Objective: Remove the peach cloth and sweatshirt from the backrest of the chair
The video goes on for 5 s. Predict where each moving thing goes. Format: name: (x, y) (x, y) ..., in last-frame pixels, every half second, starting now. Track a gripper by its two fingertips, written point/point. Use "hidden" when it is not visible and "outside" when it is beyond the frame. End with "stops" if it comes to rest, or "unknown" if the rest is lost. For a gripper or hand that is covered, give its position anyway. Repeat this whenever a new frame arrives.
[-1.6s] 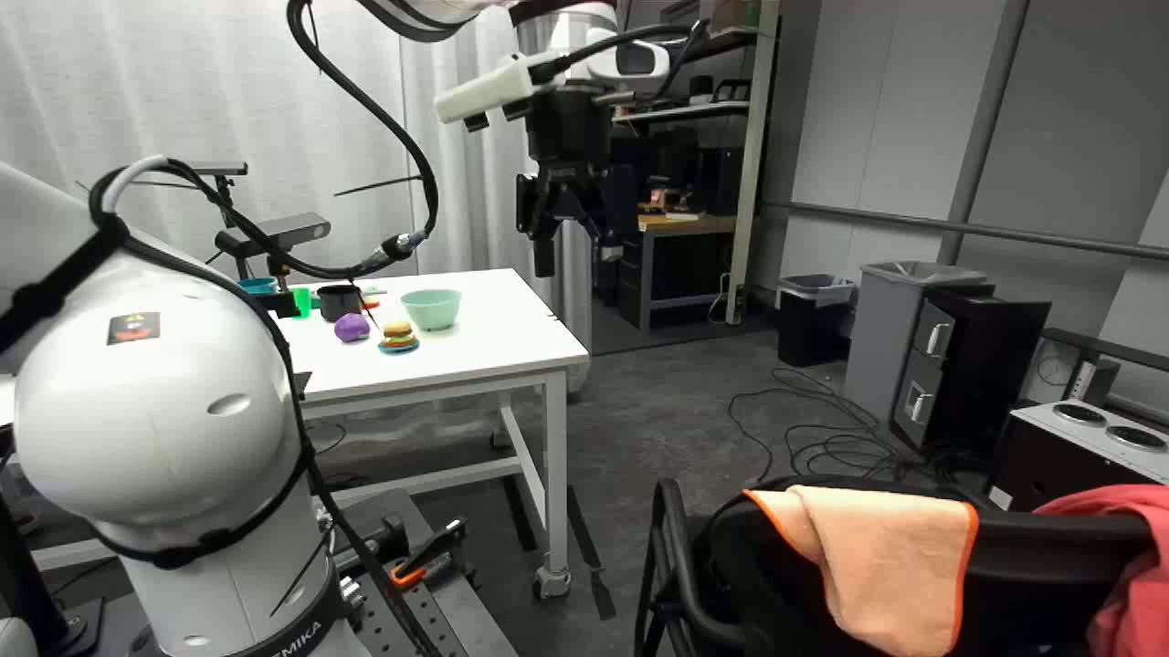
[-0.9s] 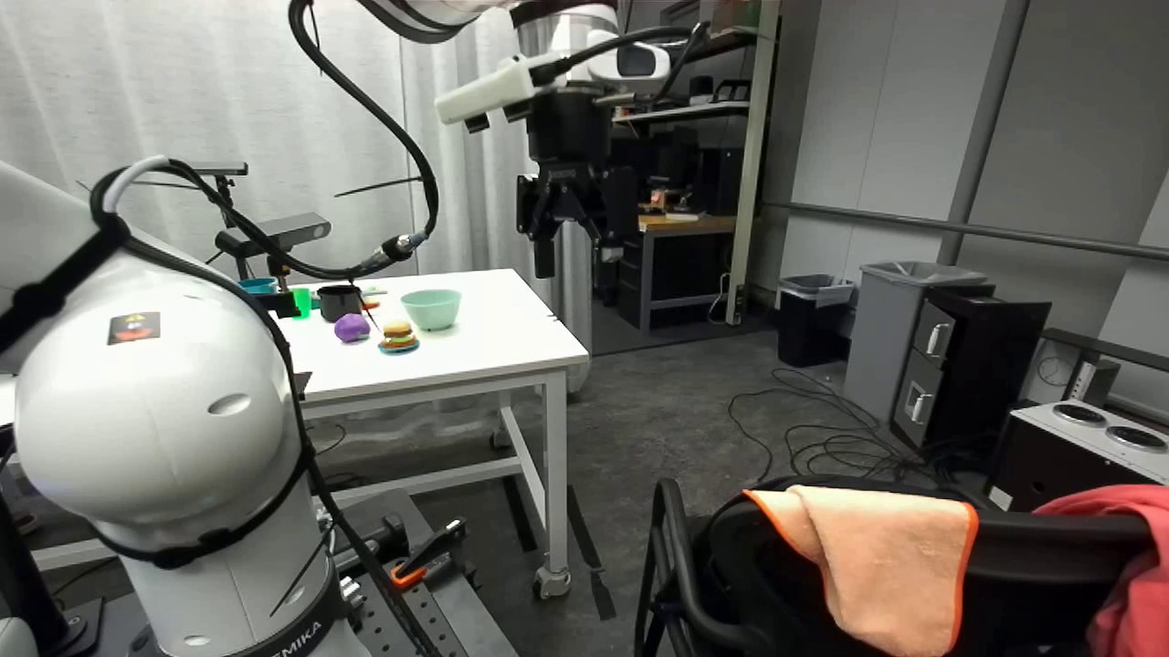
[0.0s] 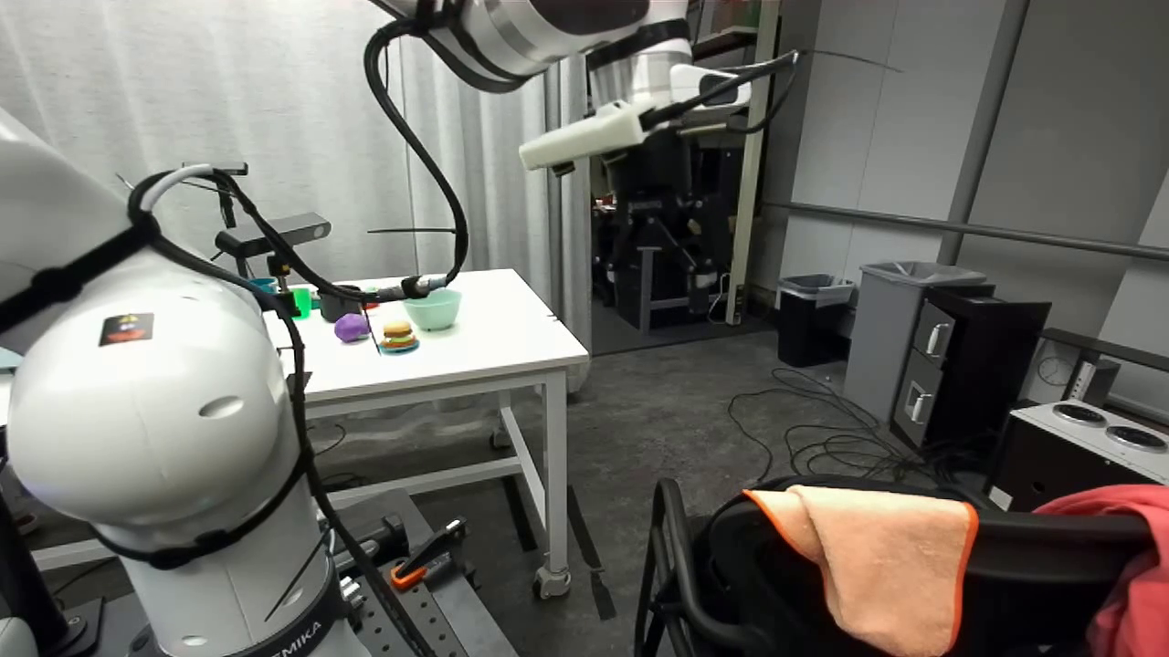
peach cloth: (880, 557) (880, 557) (880, 557) (882, 558) (884, 560) (859, 521) (810, 416) (798, 330) (833, 294) (771, 489) hidden
gripper: (700, 311)/(632, 305) (807, 359)/(722, 357) (843, 433)/(754, 432) (877, 496)/(779, 496) (876, 498)/(819, 501) (851, 477)/(845, 477) (818, 358)/(813, 359) (790, 274)/(786, 275) (835, 240)/(826, 241) (844, 297)/(799, 300) (862, 375)/(794, 371)

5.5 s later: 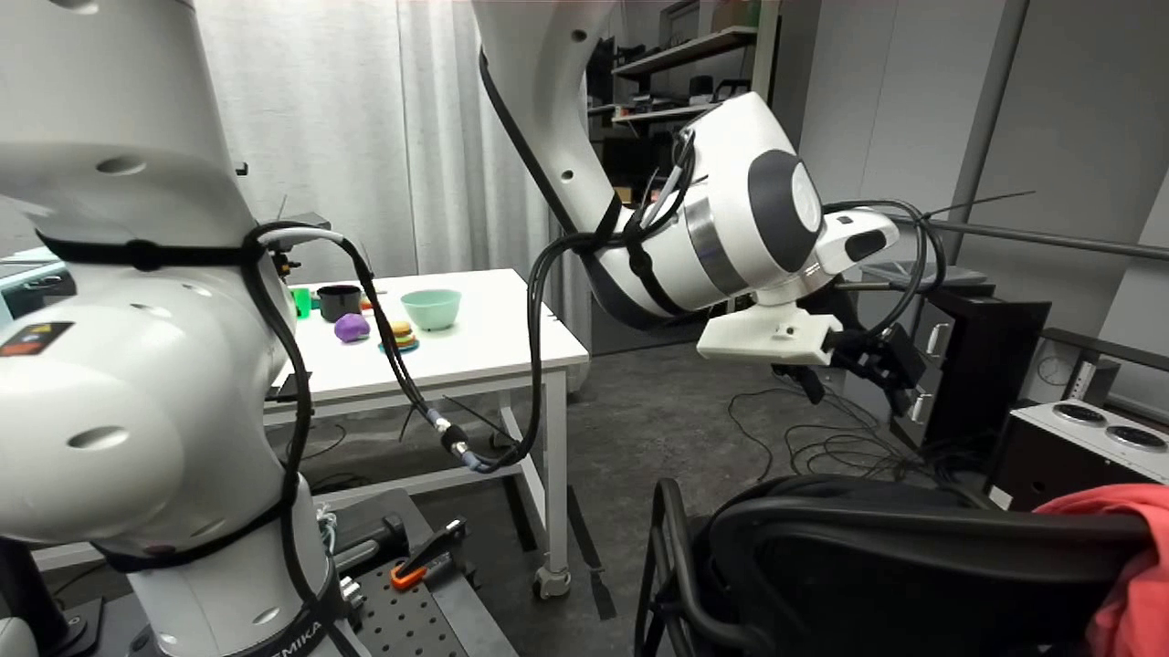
red sweatshirt: (1125, 562) (1125, 562) (1125, 562) (1125, 562) (1125, 562) (1125, 562) (1125, 562) (1125, 562) (1125, 562) (1128, 562) (1121, 538)
gripper: (897, 408)/(819, 398) (893, 411)/(816, 400) (952, 354)/(869, 352) (1058, 355)/(962, 358) (1106, 423)/(1007, 423) (1136, 455)/(1033, 458) (1146, 443)/(1039, 464) (1158, 442)/(1052, 481) outside/(1092, 510) outside/(1112, 515) (1164, 494)/(1146, 501)

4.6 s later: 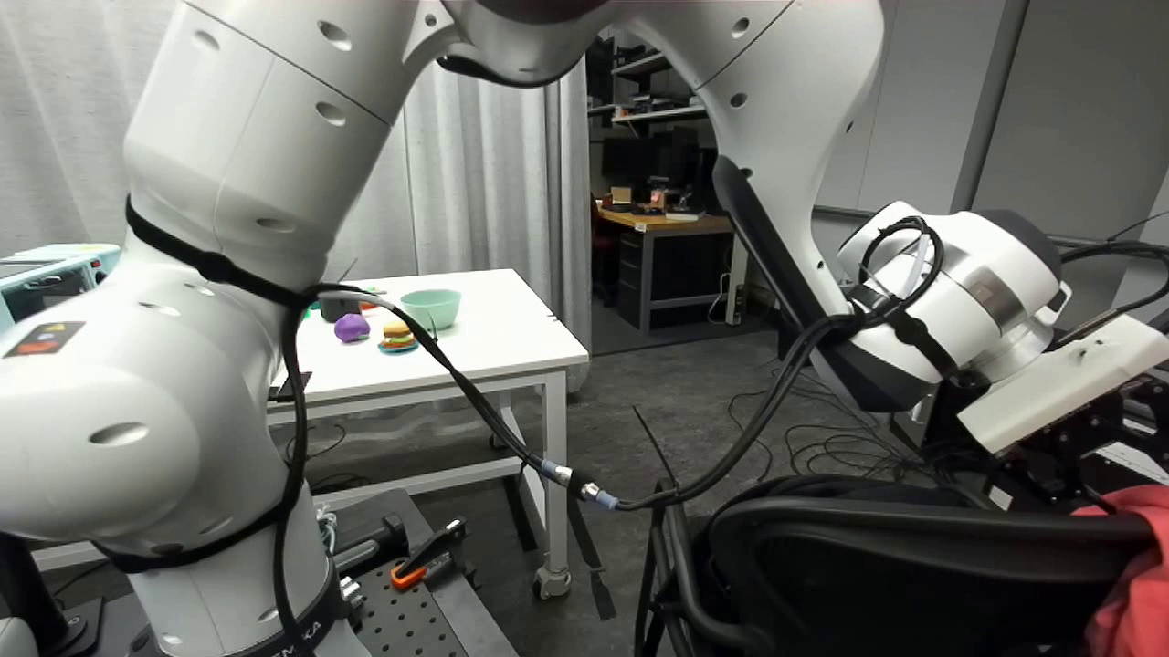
red sweatshirt: (1129, 562) (1119, 532) (1075, 469) (980, 380) (889, 399) (827, 489) hidden hidden hidden hidden hidden
gripper: outside/(1116, 515) (1167, 482)/(1155, 488) (1116, 364)/(1106, 369) (999, 247)/(992, 251) (952, 199)/(941, 203) (963, 193)/(919, 202) (991, 234)/(930, 240) (993, 269)/(927, 254) (974, 326)/(914, 290) (928, 374)/(877, 331) (929, 371)/(878, 328)

